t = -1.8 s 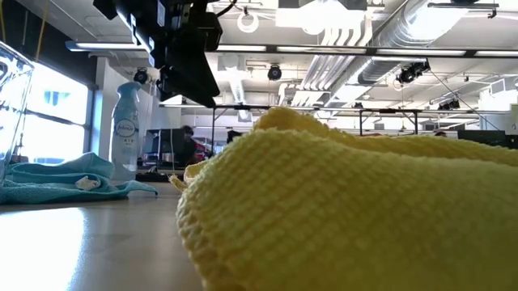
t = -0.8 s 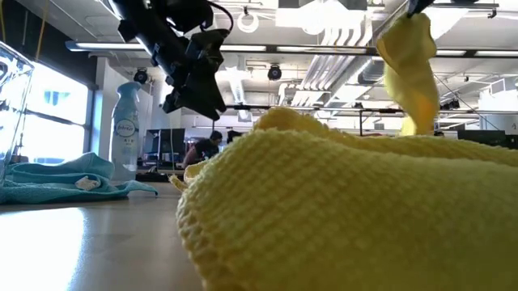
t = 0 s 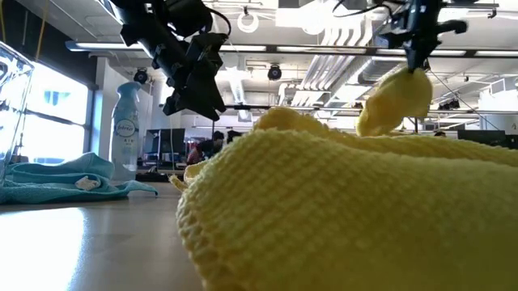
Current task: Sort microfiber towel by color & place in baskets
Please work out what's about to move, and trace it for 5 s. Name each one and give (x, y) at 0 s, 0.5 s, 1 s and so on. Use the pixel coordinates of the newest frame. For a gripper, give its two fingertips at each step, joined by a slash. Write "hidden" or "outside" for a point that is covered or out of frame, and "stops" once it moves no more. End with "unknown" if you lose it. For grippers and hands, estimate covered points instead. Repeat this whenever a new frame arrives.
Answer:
yellow microfiber towel: (395, 103) (382, 140) (381, 142) stops
blue microfiber towel: (66, 181) (66, 181) (66, 181) (66, 181) (66, 181) (66, 181) (66, 181) (67, 182) (68, 184) (66, 163) (52, 95)
robot's left gripper: (219, 119)/(224, 113) (217, 120)/(222, 114) (211, 125)/(217, 118) (212, 124)/(217, 117) (212, 124)/(217, 117) (190, 128)/(197, 123) (97, 133)/(105, 130) (59, 161)/(69, 159) (38, 199)/(48, 198) (64, 149)/(65, 149) (35, 22)/(35, 22)
robot's right gripper: (408, 82)/(408, 82) (377, 136)/(377, 136) (378, 177)/(378, 177) (375, 188)/(382, 189) (382, 143)/(389, 144) (374, 104)/(377, 105) (365, 81)/(367, 82) (366, 94)/(367, 95) (364, 96)/(366, 96) (381, 152)/(381, 152) (411, 162)/(411, 162)

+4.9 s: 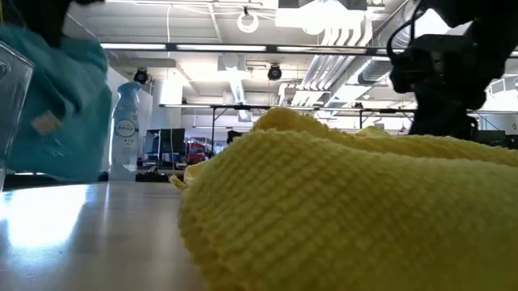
blue microfiber towel: (53, 107) (47, 58) hidden (7, 36) (3, 121) (9, 118) (4, 122) (3, 117) (3, 105) stops
clear plastic basket: (10, 113) (10, 113) (10, 113) (12, 115) (21, 121) (24, 120) (16, 123) stops
robot's left gripper: (51, 49)/(51, 49) outside outside outside outside outside outside outside outside outside outside
robot's right gripper: (403, 164)/(403, 164) (430, 151)/(430, 151) (434, 150)/(434, 150) (433, 150)/(433, 150) (432, 150)/(432, 150) (430, 148)/(430, 148) (427, 146)/(427, 146) (424, 146)/(424, 146) (412, 142)/(412, 142) (395, 105)/(395, 105) (388, 76)/(388, 76)

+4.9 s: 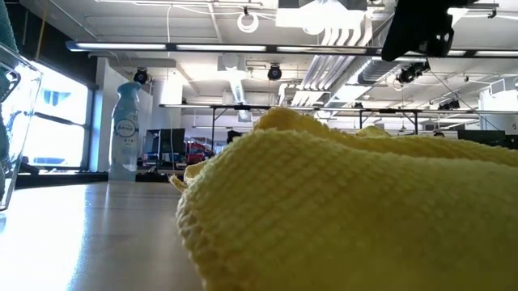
yellow microfiber towel: (379, 144) (379, 144) (379, 144) (379, 144) (379, 144) (379, 144) (379, 144) (379, 147) (378, 151) stops
yellow microfiber towel: (355, 207) (355, 207) (354, 207) (353, 196) (367, 145) (380, 95) (388, 86) (401, 118) (396, 128) (391, 139) (388, 140)
robot's left gripper: outside (43, 33)/(32, 22) (61, 54)/(55, 44) (63, 49)/(59, 38) (71, 50)/(67, 40) (100, 63)/(99, 56) (126, 79)/(128, 75) (133, 89)/(136, 87) (134, 93)/(138, 91) stops
robot's right gripper: (387, 75)/(387, 75) (389, 91)/(389, 97) (424, 75)/(386, 109) (424, 250)/(364, 229) (400, 244)/(396, 241) (378, 101)/(378, 101) (396, 94)/(396, 94) (409, 122)/(409, 122) (381, 160)/(384, 160) (379, 178)/(391, 178) (383, 134)/(396, 135)

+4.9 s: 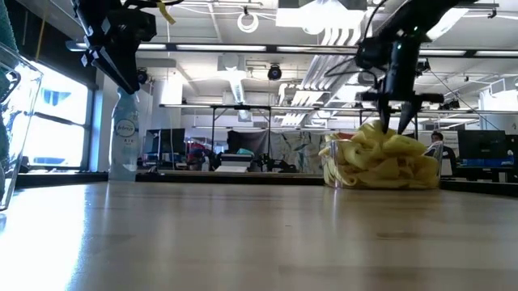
blue microfiber towel: hidden hidden hidden hidden hidden hidden hidden (463, 202) (410, 180) (325, 144) (294, 108)
robot's left gripper: (134, 93)/(138, 91) (134, 93)/(138, 91) (136, 85)/(140, 80) (156, 65)/(161, 55) (212, 37)/(223, 24) (226, 32)/(241, 15) (215, 21)/(230, 1) (218, 24)/(229, 6) (172, 31)/(175, 21) (155, 25)/(158, 16) (163, 36)/(165, 23)
robot's right gripper: (380, 143)/(393, 144) (399, 114)/(412, 116) (424, 89)/(437, 94) outside outside outside outside outside (453, 187)/(453, 187) (329, 128)/(329, 128) (276, 98)/(276, 98)

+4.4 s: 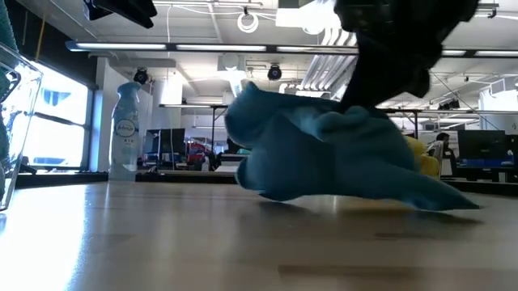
blue microfiber towel: (3, 105) (3, 105) (3, 105) (3, 105) (3, 105) (3, 105) (3, 105) (3, 105) (3, 105) (3, 112) (5, 125)
blue microfiber towel: (332, 151) (300, 115) (268, 79) (237, 48) (209, 36) (181, 24) (158, 15) hidden hidden (5, 23) (12, 27)
robot's left gripper: (154, 27)/(157, 18) (159, 33)/(161, 20) (175, 33)/(180, 18) outside (250, 14)/outside (245, 5)/(245, 2) outside outside outside outside outside
robot's right gripper: (343, 133)/(344, 133) (286, 110)/(286, 111) (248, 30)/(248, 30) (259, 22)/(259, 23) outside outside (373, 60)/(373, 65) (461, 117)/(459, 123) (445, 107)/(443, 114) (398, 97)/(400, 105) (385, 95)/(389, 104)

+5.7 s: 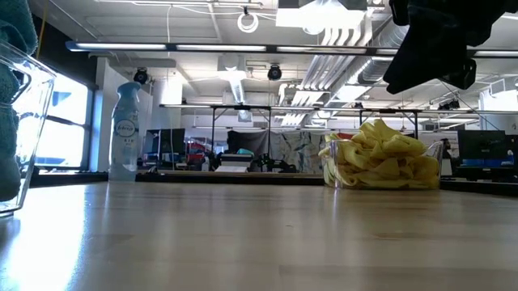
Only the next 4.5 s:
robot's right gripper: (386, 97)/(388, 105) (389, 100)/(391, 107) (391, 100)/(392, 107) (390, 99)/(392, 106) (386, 100)/(388, 107) (373, 106)/(377, 113) (362, 106)/(367, 113) stops

